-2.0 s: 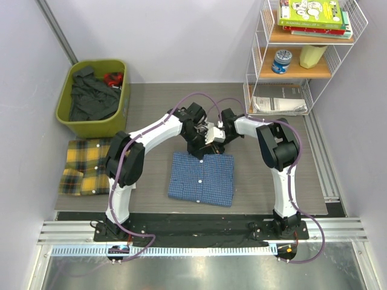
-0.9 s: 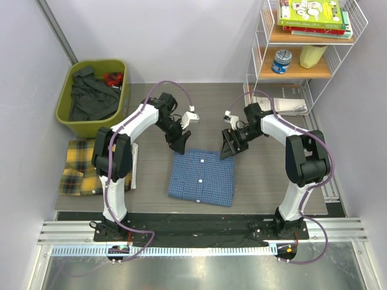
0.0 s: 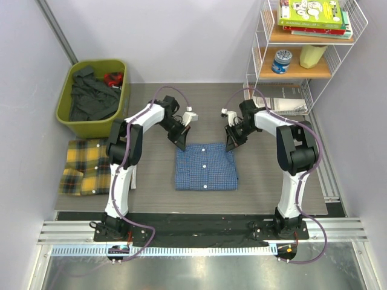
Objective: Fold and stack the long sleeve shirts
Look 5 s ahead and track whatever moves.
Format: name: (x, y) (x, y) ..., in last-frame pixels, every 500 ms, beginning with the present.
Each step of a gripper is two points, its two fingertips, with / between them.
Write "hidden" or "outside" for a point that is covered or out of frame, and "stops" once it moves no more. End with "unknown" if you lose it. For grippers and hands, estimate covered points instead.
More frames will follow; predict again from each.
blue checked shirt: (206, 167) (206, 162) (207, 161) (211, 153) (211, 151) (211, 161) (215, 171) (215, 171) (215, 172) (210, 169) (197, 159)
robot's left gripper: (185, 150)/(185, 150) (169, 140)/(179, 144) (198, 177)/(207, 177) (189, 175)/(197, 179) (160, 141)/(177, 147) (156, 167)/(169, 162) (177, 173)/(183, 167) (188, 172)/(192, 167) (188, 172)/(193, 167) (193, 170)/(193, 170) (176, 154)/(176, 154)
robot's right gripper: (228, 150)/(228, 150) (225, 134)/(236, 131) (208, 176)/(216, 178) (220, 151)/(231, 148) (198, 152)/(207, 141) (209, 184)/(210, 165) (202, 170)/(206, 158) (198, 173)/(203, 162) (198, 173)/(203, 161) (198, 172)/(203, 161) (220, 147)/(231, 137)

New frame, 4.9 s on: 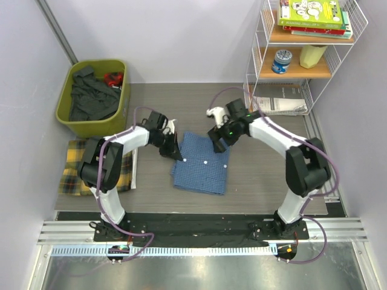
blue checked shirt: (201, 164) (175, 136) (177, 139) (184, 149) (191, 159) (197, 169) stops
robot's left gripper: (181, 159)/(182, 159) (166, 106)/(167, 106) (192, 160)/(192, 161) (192, 139)/(198, 147) (174, 166)/(175, 168) (211, 165)/(215, 170) (176, 152)/(180, 155) (176, 191)/(177, 191) (169, 155)/(174, 155) (165, 149)/(171, 148) (162, 163)/(169, 160)
robot's right gripper: (214, 152)/(224, 142) (232, 146)/(244, 137) (237, 154)/(250, 150) (238, 156)/(250, 156) (240, 157)/(250, 159) (237, 151)/(248, 154) (218, 162)/(223, 161) (219, 152)/(219, 152) (208, 136)/(214, 129) (191, 139)/(202, 132) (193, 149)/(193, 149)

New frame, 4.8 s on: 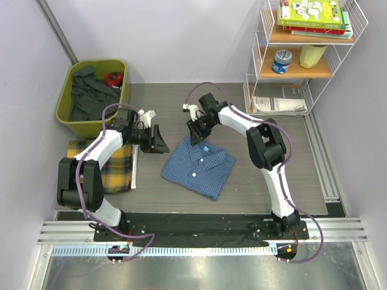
blue checked shirt: (199, 168) (200, 173) (201, 177) (201, 176) (180, 174) (148, 172) (119, 156) (116, 150) (113, 155) (109, 158) (107, 162)
robot's left gripper: (164, 152)/(169, 151) (164, 165)/(173, 162) (174, 165)/(183, 165) (182, 164)/(187, 163) (180, 159)/(180, 159) (142, 160)/(143, 160) (116, 143)/(116, 143) (110, 135)/(111, 135) (105, 142)/(105, 142) (94, 147)/(94, 147) (91, 160)/(92, 160)
robot's right gripper: (192, 145)/(195, 143) (192, 153)/(192, 153) (191, 152)/(192, 152) (190, 152)/(190, 151) (189, 154)/(192, 144) (196, 146)/(205, 134) (201, 148)/(212, 137) (203, 151)/(214, 139) (204, 151)/(215, 140) stops

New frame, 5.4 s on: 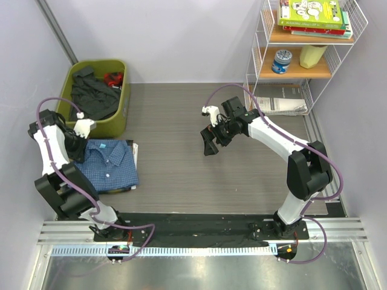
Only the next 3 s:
blue checked shirt: (105, 165) (99, 164) (96, 163) stops
robot's left gripper: (84, 161)/(84, 161) (81, 158)/(81, 158) (62, 149)/(75, 154) (64, 150)/(68, 151) (73, 155)/(76, 155) (63, 149)/(77, 148) (103, 99)/(126, 108)
robot's right gripper: (205, 154)/(216, 143) (206, 156)/(217, 145) (207, 159)/(218, 148) (211, 157)/(223, 145) (219, 158)/(231, 147) (224, 155)/(237, 145) (246, 142)/(262, 134)

